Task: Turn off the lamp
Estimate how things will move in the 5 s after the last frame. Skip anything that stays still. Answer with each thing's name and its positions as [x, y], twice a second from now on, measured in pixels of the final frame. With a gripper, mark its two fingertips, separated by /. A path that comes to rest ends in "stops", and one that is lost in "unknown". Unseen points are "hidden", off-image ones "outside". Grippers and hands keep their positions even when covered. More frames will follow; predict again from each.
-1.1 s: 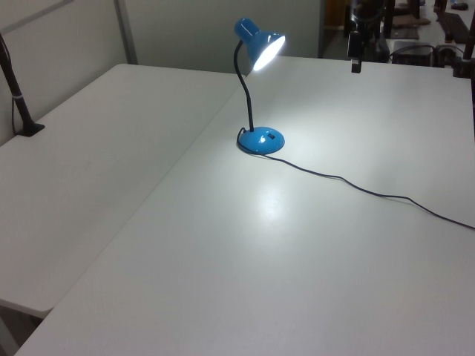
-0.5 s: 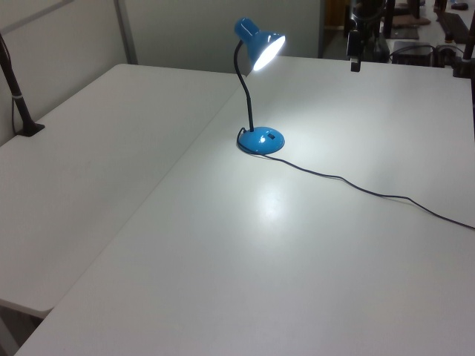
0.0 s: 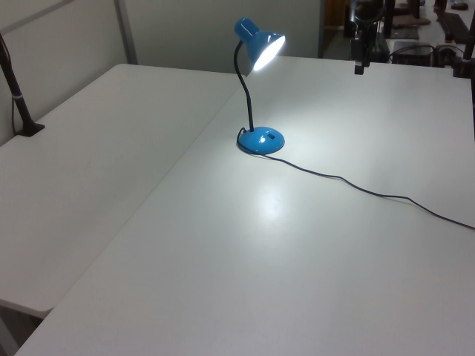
gripper: [364, 66]/[358, 74] [335, 83]/[335, 83] [301, 108]/[301, 109] [282, 135]/[282, 135] [273, 135]/[273, 136] [269, 137]/[269, 138] [270, 140]/[270, 140] [271, 141]/[271, 141] [273, 137]/[273, 137] stops

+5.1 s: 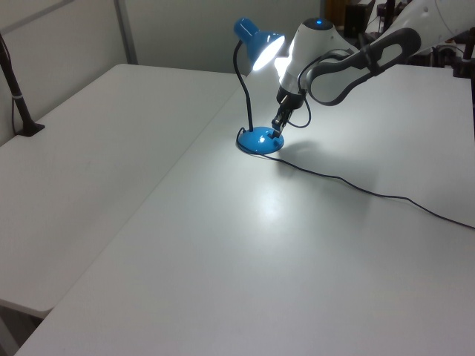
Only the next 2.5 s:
gripper: [276, 136]/[276, 136] [276, 140]/[276, 140] [272, 135]/[272, 135] [272, 137]/[272, 137] [273, 138]/[273, 138] [298, 126]/[294, 130]

